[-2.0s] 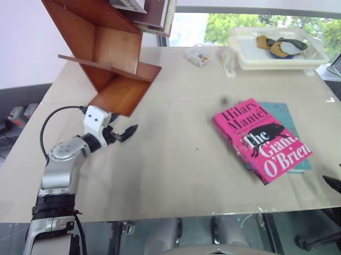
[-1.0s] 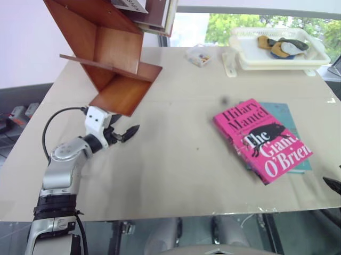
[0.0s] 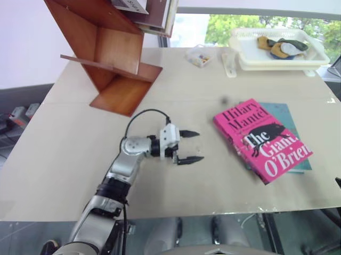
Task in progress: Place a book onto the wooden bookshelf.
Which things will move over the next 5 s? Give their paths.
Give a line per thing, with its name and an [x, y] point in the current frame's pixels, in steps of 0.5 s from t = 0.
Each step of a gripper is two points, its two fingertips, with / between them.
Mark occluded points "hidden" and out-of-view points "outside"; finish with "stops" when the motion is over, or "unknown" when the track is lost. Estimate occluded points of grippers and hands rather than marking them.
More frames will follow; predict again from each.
pink hardcover book: [263, 140] [263, 140] [263, 140] [263, 140] [263, 140] [266, 139] [266, 139] [266, 139] [266, 139] [260, 137] [251, 138]
teal hardcover book: [274, 137] [274, 137] [274, 137] [274, 137] [274, 137] [274, 137] [274, 137] [274, 137] [274, 137] [270, 135] [260, 134]
left gripper: [200, 134]/[204, 157] [218, 135]/[222, 157] [229, 148]/[238, 156] [226, 142]/[235, 139] [223, 142]/[233, 136] [233, 138]/[244, 135] [201, 139]/[213, 146] [180, 115]/[191, 136] [161, 110]/[169, 135] [157, 116]/[164, 142] [156, 117]/[163, 143]
right gripper: [335, 178]/[340, 167] outside outside outside outside outside outside [323, 151]/[340, 140] [314, 129]/[336, 126] [297, 128]/[318, 124] [284, 127]/[305, 124]

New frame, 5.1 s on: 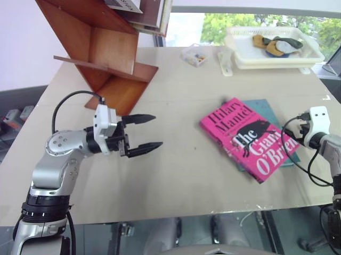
pink hardcover book: [249, 138] [232, 141] [229, 143] [229, 143] [231, 144] [236, 145] [232, 140] [207, 116] [192, 96] [196, 71] [175, 57]
teal hardcover book: [258, 134] [241, 136] [241, 138] [242, 138] [245, 138] stops
left gripper: [156, 117]/[163, 143] [157, 117]/[164, 142] [161, 120]/[169, 140] [174, 137]/[183, 138] [199, 150]/[205, 145] [216, 151]/[222, 141] [214, 144]/[218, 138] [193, 126]/[196, 121] [176, 106]/[180, 108] [175, 74]/[179, 82] [152, 60]/[156, 61]
right gripper: [282, 127]/[302, 124] [266, 127]/[285, 125] [274, 130]/[295, 126] [308, 134]/[331, 125] [305, 150]/[320, 134] [315, 156]/[330, 139] [325, 160]/[339, 143] [319, 159]/[330, 140] [308, 158]/[315, 138] [307, 160]/[315, 139] [303, 151]/[310, 132]

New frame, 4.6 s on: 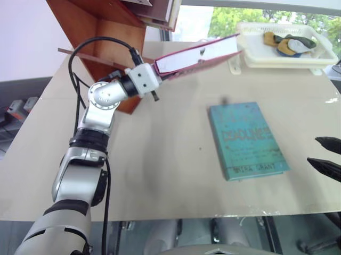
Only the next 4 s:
pink hardcover book: [196, 59] [170, 57] [145, 55] [110, 53] [102, 56] [106, 57] [105, 57] [102, 57] [97, 56]
left gripper: [173, 65]/[177, 73] [147, 59]/[151, 59] [120, 54]/[125, 44] [83, 51]/[86, 40] [79, 55]/[82, 44] [86, 58]/[90, 44] [80, 62]/[88, 35] [69, 61]/[76, 29] [55, 58]/[59, 26]
right gripper: [307, 158]/[314, 139] [302, 150]/[308, 130] [297, 141]/[302, 121] [293, 133]/[297, 113] [291, 129]/[295, 109] [291, 129]/[294, 109] [301, 123]/[300, 102] [311, 118]/[307, 96] [319, 115]/[313, 93]

